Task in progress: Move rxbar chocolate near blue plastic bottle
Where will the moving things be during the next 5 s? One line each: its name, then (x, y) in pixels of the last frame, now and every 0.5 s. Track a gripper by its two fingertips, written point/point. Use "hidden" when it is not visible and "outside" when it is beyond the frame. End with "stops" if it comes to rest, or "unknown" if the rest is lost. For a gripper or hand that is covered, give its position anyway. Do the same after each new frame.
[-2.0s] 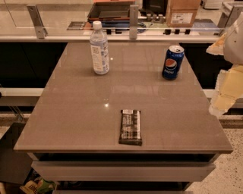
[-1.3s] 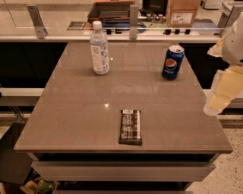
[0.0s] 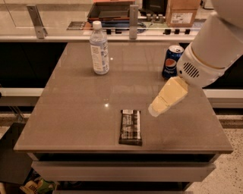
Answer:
black rxbar chocolate bar: (131, 127) (131, 127) (131, 127) (131, 127) (131, 127) (131, 127) (131, 127) (131, 127) (131, 127) (131, 127) (136, 126)
robot gripper: (152, 114)/(186, 73) (149, 111)/(186, 76) (142, 111)/(187, 84) (133, 112)/(189, 95) (124, 113)/(191, 106) (117, 120)/(182, 116) (111, 127)/(173, 125) (107, 127)/(168, 124) (104, 127)/(163, 122) (107, 128)/(162, 124) (118, 127)/(157, 123)

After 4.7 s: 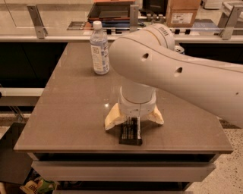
black rxbar chocolate bar: (131, 127) (139, 125) (143, 123) (146, 117) (151, 105) (156, 92) (155, 85) (153, 82) (144, 79) (131, 73) (117, 68)
robot gripper: (106, 129)/(163, 124) (124, 126)/(154, 123) (131, 124)/(153, 122) (134, 118)/(154, 116) (140, 105)/(155, 101) (146, 92)/(156, 86) (146, 84)/(153, 79) (144, 82)/(151, 77) (136, 79)/(143, 74) (123, 74)/(130, 70) (109, 69)/(116, 66)

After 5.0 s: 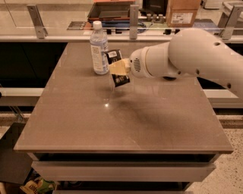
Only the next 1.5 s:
black rxbar chocolate bar: (117, 68) (113, 67) (109, 66) (106, 65)
robot gripper: (109, 69)/(116, 66) (106, 69)/(112, 65) (102, 68)/(108, 64) (99, 68)/(106, 64)

